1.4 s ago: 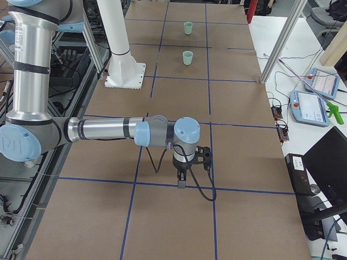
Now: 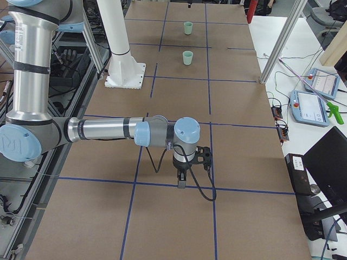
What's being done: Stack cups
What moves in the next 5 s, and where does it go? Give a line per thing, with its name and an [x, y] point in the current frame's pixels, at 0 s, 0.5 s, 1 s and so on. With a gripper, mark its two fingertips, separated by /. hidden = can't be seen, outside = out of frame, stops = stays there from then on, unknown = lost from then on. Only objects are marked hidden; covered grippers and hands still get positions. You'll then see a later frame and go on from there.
mint green cup: [188, 28] [188, 28] [188, 28] [189, 28] [191, 26] [195, 28] [196, 36] [193, 43] [191, 46] [189, 50] [188, 55]
right gripper: [189, 8]/[189, 5] [189, 19]/[189, 16] [189, 24]/[189, 22] [189, 24]/[189, 23] [191, 22]/[190, 21] [194, 24]/[193, 23] [195, 32]/[194, 31] [191, 40]/[190, 39] [190, 42]/[188, 41] stops

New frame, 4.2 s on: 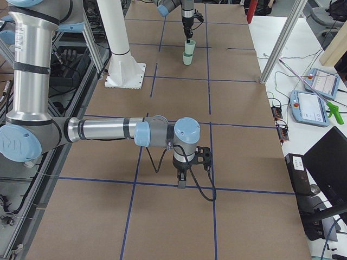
mint green cup: [190, 47] [188, 52] [188, 56] stops
right gripper: [189, 43]/[187, 42] [190, 43]/[187, 40] [192, 40]/[188, 35] [194, 27]/[194, 23] outside outside outside outside outside outside outside

